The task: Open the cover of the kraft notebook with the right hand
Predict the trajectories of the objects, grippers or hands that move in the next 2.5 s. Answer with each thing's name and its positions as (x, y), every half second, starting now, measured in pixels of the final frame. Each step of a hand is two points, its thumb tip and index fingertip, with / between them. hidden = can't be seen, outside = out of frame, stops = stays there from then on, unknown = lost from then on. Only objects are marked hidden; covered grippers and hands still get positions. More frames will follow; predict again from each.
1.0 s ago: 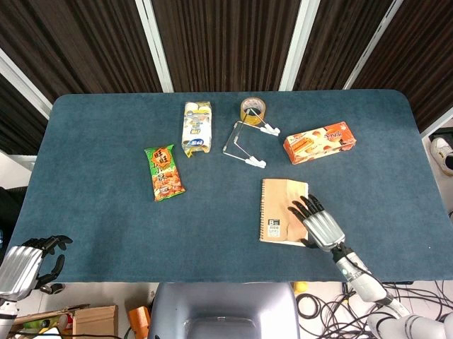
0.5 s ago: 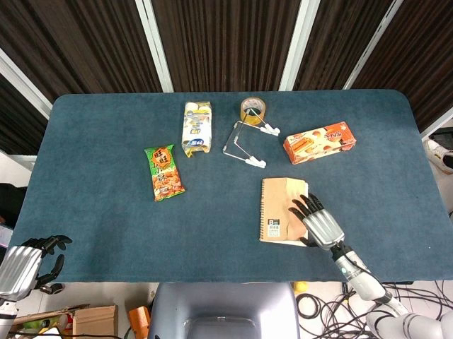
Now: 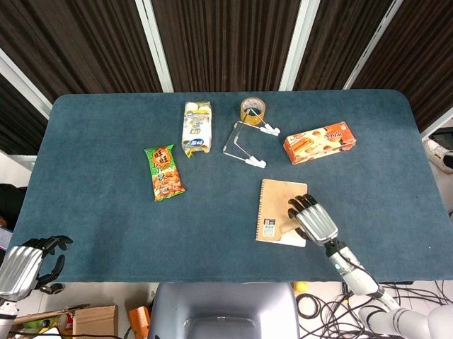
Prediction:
kraft spiral notebook: (282, 213) (273, 208) (270, 206) (264, 206) (256, 204) (252, 202)
left robot hand: (62, 256)/(72, 242) (64, 256)/(74, 242) (64, 257)/(74, 243) (67, 258)/(77, 244) (72, 260)/(82, 247) (73, 260)/(84, 246)
right robot hand: (295, 229)/(290, 215) (277, 216)/(268, 201) (261, 201)/(245, 173) (248, 192)/(232, 159) (240, 187)/(227, 153) (243, 187)/(232, 153)

